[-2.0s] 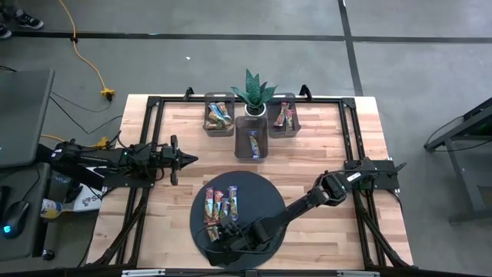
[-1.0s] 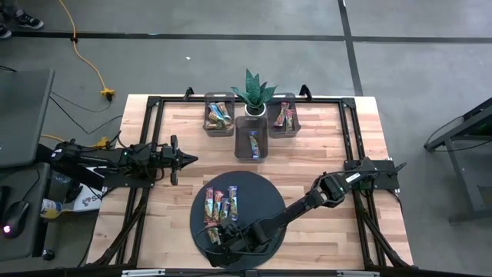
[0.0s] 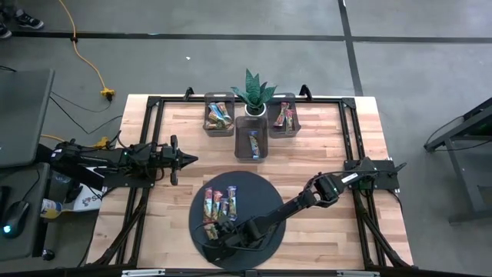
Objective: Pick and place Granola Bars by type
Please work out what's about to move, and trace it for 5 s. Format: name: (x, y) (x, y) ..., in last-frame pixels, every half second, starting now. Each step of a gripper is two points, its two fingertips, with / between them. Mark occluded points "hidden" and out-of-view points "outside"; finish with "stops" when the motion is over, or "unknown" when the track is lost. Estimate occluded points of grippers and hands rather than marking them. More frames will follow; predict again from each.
green and tan granola bar: (212, 234) (212, 234) (211, 234) (204, 238) (193, 244) (181, 251) (175, 231) (171, 198) (173, 159) (178, 134) (184, 120)
right gripper: (208, 241)/(218, 233) (208, 240)/(217, 234) (208, 240)/(216, 235) (202, 243)/(208, 239) (192, 248)/(196, 245) (182, 254)/(184, 251) (175, 234)/(176, 231) (172, 202)/(173, 199) (174, 166)/(174, 163) (178, 141)/(178, 138) (184, 126)/(184, 123)

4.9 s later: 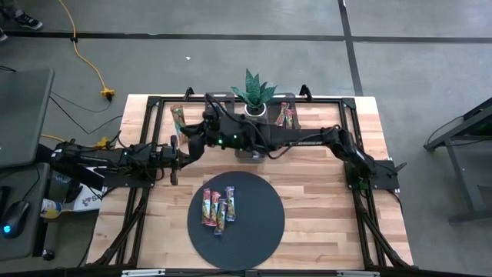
green and tan granola bar: (181, 125) (198, 102) (212, 104) (212, 113) (212, 117) (211, 119) (211, 120) hidden hidden hidden hidden
right gripper: (181, 131)/(181, 128) (196, 107)/(200, 104) (210, 106)/(214, 104) (210, 115)/(215, 113) (209, 118)/(215, 117) (209, 120)/(215, 119) (208, 120)/(217, 119) (206, 121)/(215, 118) (203, 120)/(212, 118) (198, 119)/(205, 117) (180, 127)/(181, 124)

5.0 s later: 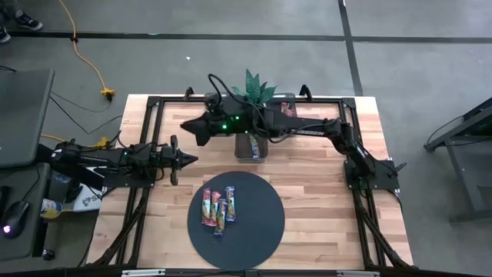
right gripper: (180, 127)/(181, 124) (180, 163)/(181, 160) (201, 205)/(204, 205) (218, 220)/(222, 220) (218, 220)/(224, 219) (219, 217)/(229, 216) (221, 212)/(234, 211) (223, 206)/(235, 206) (224, 204)/(236, 203) stops

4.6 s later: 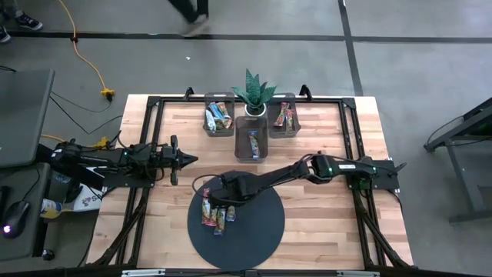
blue granola bar: (230, 203) (230, 203) (231, 203) (230, 203) (230, 203) (229, 202) (228, 201) (226, 199) (223, 196) (220, 187) (222, 171)
right gripper: (225, 204)/(236, 203) (227, 204)/(235, 203) (228, 204)/(234, 203) (228, 204)/(233, 203) (228, 204)/(233, 203) (227, 203)/(232, 202) (225, 202)/(230, 201) (224, 200)/(228, 199) (221, 196)/(225, 196) (217, 187)/(222, 187) (220, 171)/(224, 171)

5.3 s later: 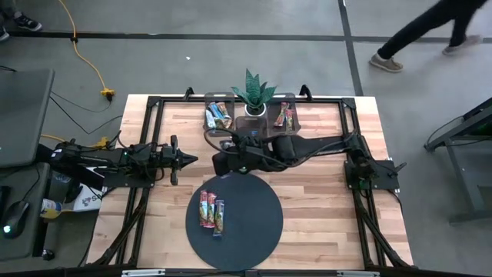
blue granola bar: (228, 161) hidden hidden (254, 125) hidden hidden hidden (243, 148) (243, 149) hidden hidden
right gripper: (225, 161)/(230, 161) (237, 150)/(241, 150) (245, 136)/(250, 136) (251, 128)/(255, 128) (244, 137)/(249, 137) (241, 144)/(245, 144) (240, 147)/(245, 147) (240, 148)/(245, 148) (239, 149)/(247, 149) (232, 152)/(240, 152) (223, 156)/(231, 156)

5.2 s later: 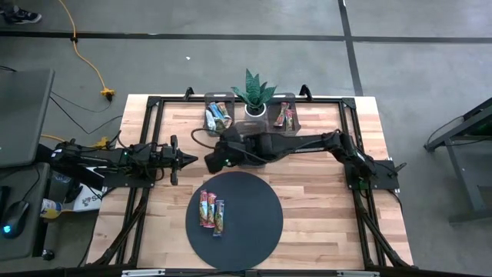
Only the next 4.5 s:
right gripper: (220, 157)/(228, 157) (218, 185)/(226, 184) (216, 213)/(224, 211) (214, 241)/(222, 238) (214, 232)/(223, 229) (213, 222)/(224, 220) (213, 218)/(225, 217) stops

